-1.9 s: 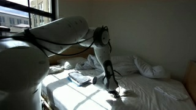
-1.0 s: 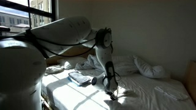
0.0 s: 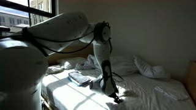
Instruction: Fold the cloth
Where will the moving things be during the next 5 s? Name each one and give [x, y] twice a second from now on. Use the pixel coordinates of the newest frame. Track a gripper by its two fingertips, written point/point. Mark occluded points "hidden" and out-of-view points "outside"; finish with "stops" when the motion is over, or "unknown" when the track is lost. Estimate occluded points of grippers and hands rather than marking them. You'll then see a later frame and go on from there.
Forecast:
gripper: [119, 93]/[122, 101] [114, 92]/[118, 100] [109, 87]/[112, 94] [108, 86]/[111, 93] [108, 86]/[110, 91] [108, 85]/[109, 87] [104, 84]/[104, 85] [105, 80]/[107, 82] [112, 81]/[116, 87] [111, 84]/[115, 91] [112, 86]/[114, 93]

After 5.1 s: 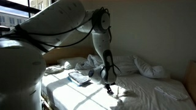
gripper: [111, 85]/[113, 93] [110, 86]/[111, 94] [110, 87]/[110, 95] [110, 87]/[110, 95] [111, 87]/[111, 95] [112, 87]/[112, 95] [115, 88]/[115, 96] [109, 82]/[109, 89] [106, 82]/[106, 89] [105, 83]/[104, 89] [106, 85]/[105, 92]

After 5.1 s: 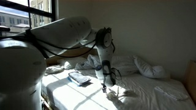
gripper: [107, 85]/[106, 92] [110, 87]/[109, 94] [110, 86]/[109, 93] [110, 87]/[108, 94] [112, 87]/[110, 95] [114, 86]/[111, 94] [114, 88]/[112, 96] [114, 90]/[113, 95] [114, 92]/[114, 93] [114, 92]/[114, 94] [113, 92]/[111, 97]

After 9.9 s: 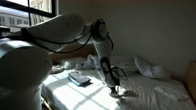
gripper: [116, 93]/[116, 93] [116, 91]/[117, 94] [116, 88]/[117, 95] [117, 89]/[117, 94] [117, 91]/[117, 92] [116, 91]/[116, 92] [116, 87]/[117, 88] [111, 85]/[111, 85] [107, 84]/[107, 84] [108, 86]/[108, 86] [109, 87]/[110, 87]

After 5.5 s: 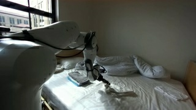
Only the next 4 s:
gripper: [108, 83]/[110, 84] [105, 85]/[108, 87] [103, 89]/[107, 93] [105, 90]/[108, 97] [102, 88]/[104, 96] [101, 86]/[101, 94] [103, 86]/[103, 93] [106, 88]/[106, 95] [110, 90]/[110, 98]

